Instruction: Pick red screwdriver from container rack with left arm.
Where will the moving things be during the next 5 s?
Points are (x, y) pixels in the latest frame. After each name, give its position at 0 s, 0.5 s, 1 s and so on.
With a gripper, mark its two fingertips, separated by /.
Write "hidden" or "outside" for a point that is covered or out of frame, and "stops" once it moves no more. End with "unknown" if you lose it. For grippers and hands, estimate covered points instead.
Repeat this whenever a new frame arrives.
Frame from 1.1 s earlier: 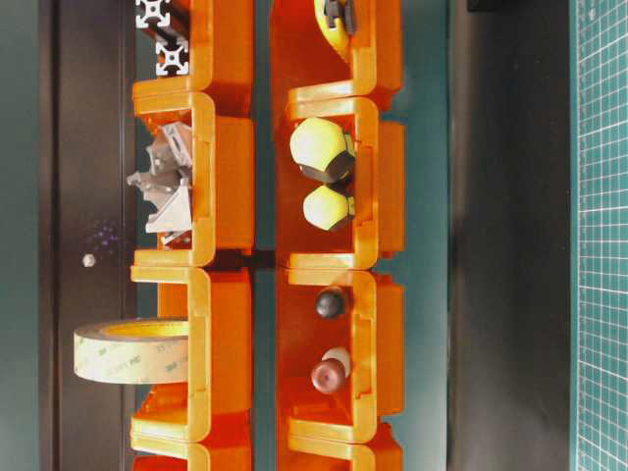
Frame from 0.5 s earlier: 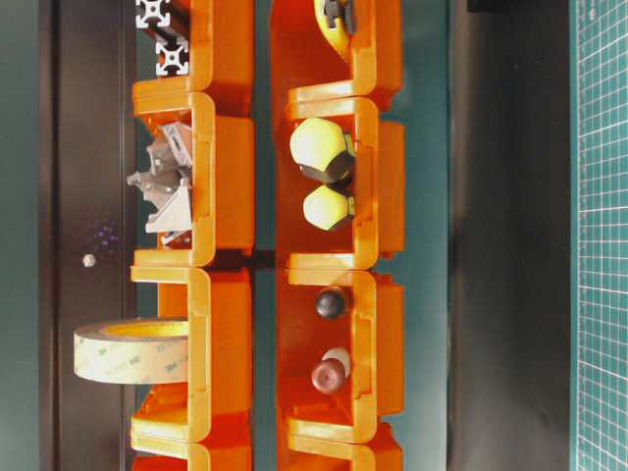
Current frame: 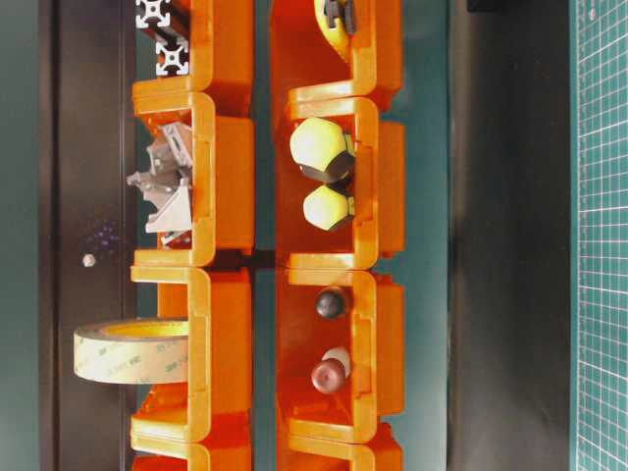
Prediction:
black robot gripper: outside (103, 423)/(113, 431) (240, 368)/(245, 379) (274, 346)/(280, 362) (288, 380)/(296, 393) (276, 368)/(365, 392) (305, 371)/(389, 390) (318, 369)/(399, 388) (320, 373)/(387, 390) (319, 376)/(374, 388) (303, 376)/(342, 387)

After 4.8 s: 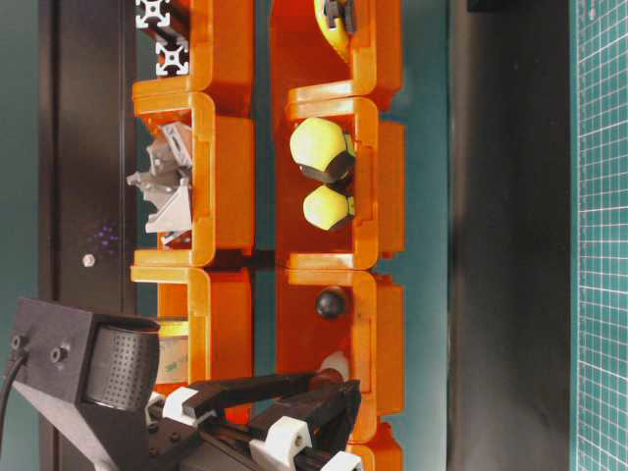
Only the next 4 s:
red and white screwdriver: (332, 374) (306, 369) (178, 399) (97, 451) (236, 368) (377, 284) (494, 213) (595, 144) (623, 127)
black robot gripper: (316, 378)/(357, 387) (283, 374)/(320, 387) (103, 422)/(141, 435) outside outside outside (420, 232)/(482, 241) (428, 233)/(546, 263) (268, 291)/(330, 304)

